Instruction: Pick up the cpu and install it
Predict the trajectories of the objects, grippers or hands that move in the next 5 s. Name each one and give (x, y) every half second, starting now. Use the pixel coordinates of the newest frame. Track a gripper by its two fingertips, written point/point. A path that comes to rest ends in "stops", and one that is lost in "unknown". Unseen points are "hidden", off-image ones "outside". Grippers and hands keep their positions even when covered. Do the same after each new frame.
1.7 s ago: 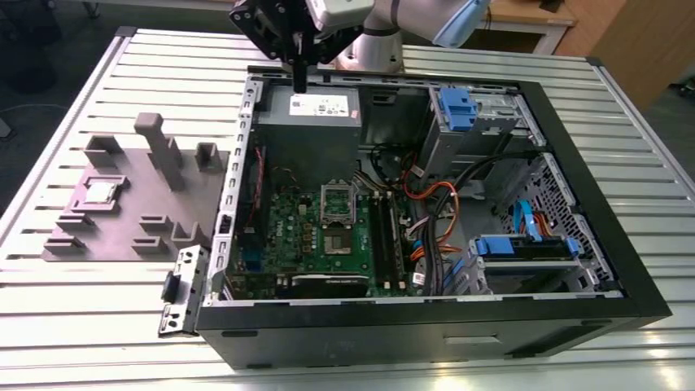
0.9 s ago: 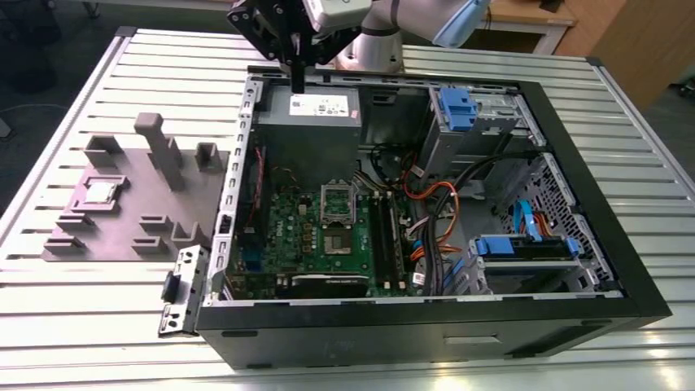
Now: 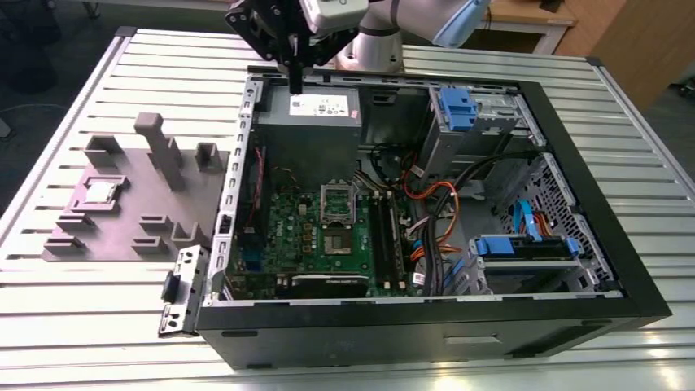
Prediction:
gripper: (299, 93)/(298, 93) (298, 93)/(297, 93) (296, 94)/(296, 94) (295, 94)/(295, 94) (294, 95)/(293, 95) (293, 95)/(292, 95) (291, 96)/(291, 96) (290, 96)/(289, 96) stops

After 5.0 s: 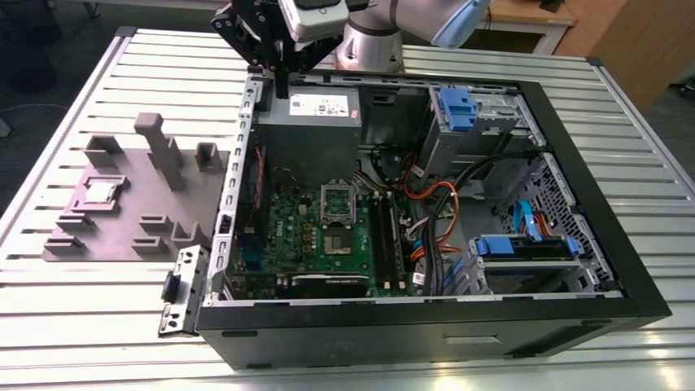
gripper: (286, 98)/(285, 98) (284, 98)/(284, 98) (282, 99)/(282, 99) (281, 99)/(280, 99) (279, 100)/(279, 100) (278, 100)/(277, 100) (276, 100)/(276, 100) (275, 101)/(274, 101) stops

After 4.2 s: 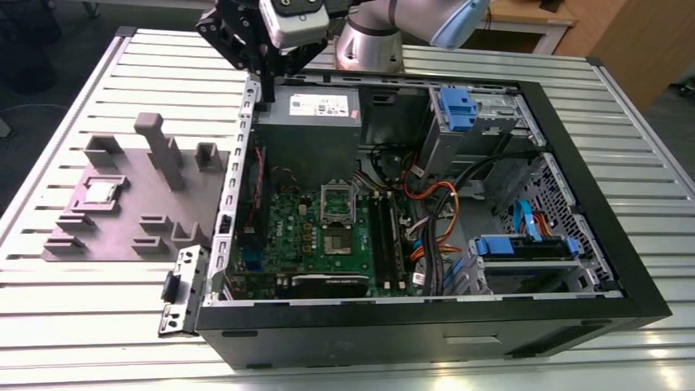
gripper: (272, 101)/(272, 101) (271, 102)/(270, 102) (269, 102)/(269, 102) (268, 103)/(267, 103) (266, 103)/(266, 103) (265, 104)/(264, 103) (263, 104)/(263, 104) (262, 104)/(262, 104) stops

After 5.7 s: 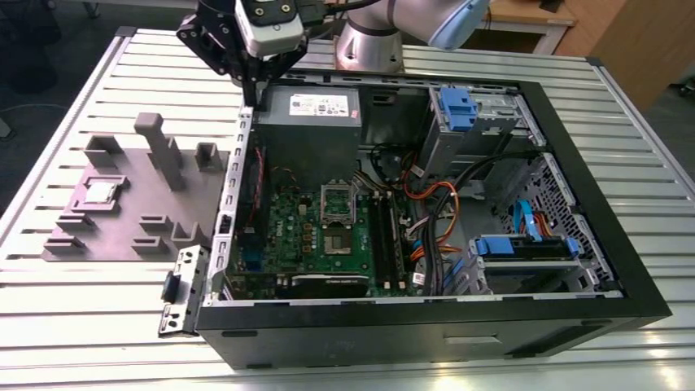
gripper: (256, 106)/(255, 106) (254, 107)/(254, 107) (253, 107)/(252, 107) (251, 108)/(251, 108) (250, 108)/(249, 108) (248, 109)/(248, 109) (247, 109)/(246, 109) (245, 110)/(245, 110) stops

